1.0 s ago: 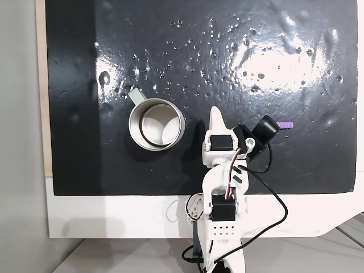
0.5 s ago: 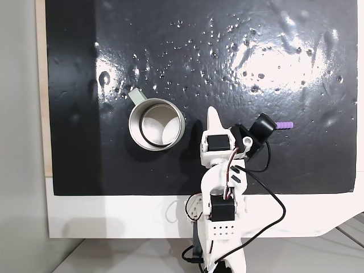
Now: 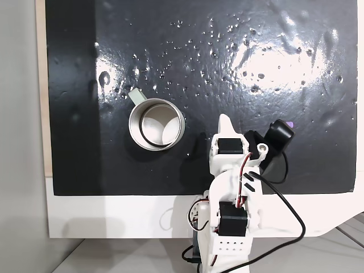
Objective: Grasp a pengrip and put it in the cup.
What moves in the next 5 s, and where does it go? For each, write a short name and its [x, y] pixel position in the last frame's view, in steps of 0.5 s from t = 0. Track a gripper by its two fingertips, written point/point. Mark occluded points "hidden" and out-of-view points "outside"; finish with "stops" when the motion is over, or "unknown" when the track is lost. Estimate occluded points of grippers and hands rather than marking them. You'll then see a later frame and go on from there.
purple pen grip: [282, 125] [282, 125] [282, 125] [282, 125] [282, 125] [282, 125] [283, 130] [292, 129] [293, 124] hidden hidden
gripper: [227, 118]/[227, 118] [276, 131]/[276, 129] [305, 135]/[307, 117] [297, 140]/[300, 116] [288, 133]/[288, 110] [281, 136]/[280, 118] [282, 134]/[282, 131] [290, 132]/[290, 131] [298, 126]/[298, 124] [258, 109]/[258, 108] [176, 112]/[175, 112]

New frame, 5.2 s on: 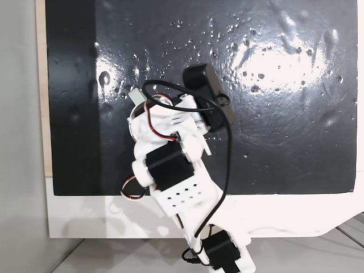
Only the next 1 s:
gripper: [160, 119]/[160, 118] [147, 132]/[146, 131] [148, 134]/[124, 107]

